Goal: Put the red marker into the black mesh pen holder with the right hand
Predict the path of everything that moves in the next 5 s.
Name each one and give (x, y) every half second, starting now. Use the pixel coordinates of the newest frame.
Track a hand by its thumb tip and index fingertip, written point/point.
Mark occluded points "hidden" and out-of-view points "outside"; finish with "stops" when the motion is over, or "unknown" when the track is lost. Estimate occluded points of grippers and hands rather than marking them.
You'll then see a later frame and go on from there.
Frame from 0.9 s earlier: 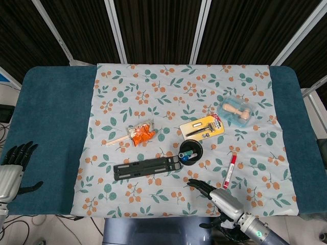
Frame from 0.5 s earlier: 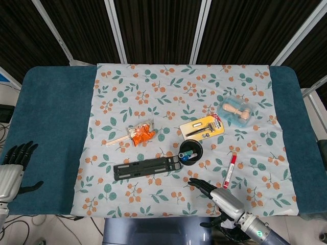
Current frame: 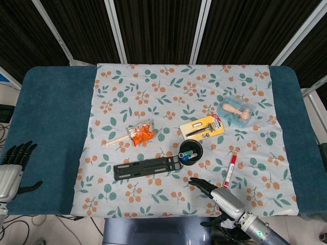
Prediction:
red marker: (230, 171) (230, 171) (230, 171) (230, 171) (230, 172) (231, 172) (231, 173) (234, 175) (233, 179) (227, 176) (220, 160)
right robot hand: (200, 224)/(189, 182) (203, 219)/(192, 179) (216, 202)/(206, 176) (224, 188)/(216, 174) (226, 184)/(219, 171) (230, 182)/(223, 171) (231, 183)/(224, 173) (230, 183)/(225, 175) (227, 185)/(224, 178) (220, 182)/(220, 176) (212, 165)/(213, 158)

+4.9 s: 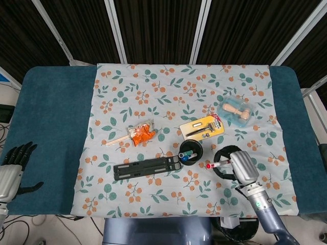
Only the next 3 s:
red marker: (222, 163) (209, 147) (196, 148) (191, 150) (191, 151) (193, 145) (194, 142)
green marker: (186, 154) (186, 154) (186, 154) (186, 154) (188, 153) (191, 151) (192, 150)
blue marker: (190, 157) (190, 157) (190, 157) (190, 157) hidden (196, 153) (196, 153)
right robot hand: (215, 168)/(216, 162) (203, 152)/(204, 142) (191, 151)/(193, 141) (185, 152)/(188, 143) (185, 153)/(188, 143) (186, 153)/(189, 138) (197, 159)/(205, 129)

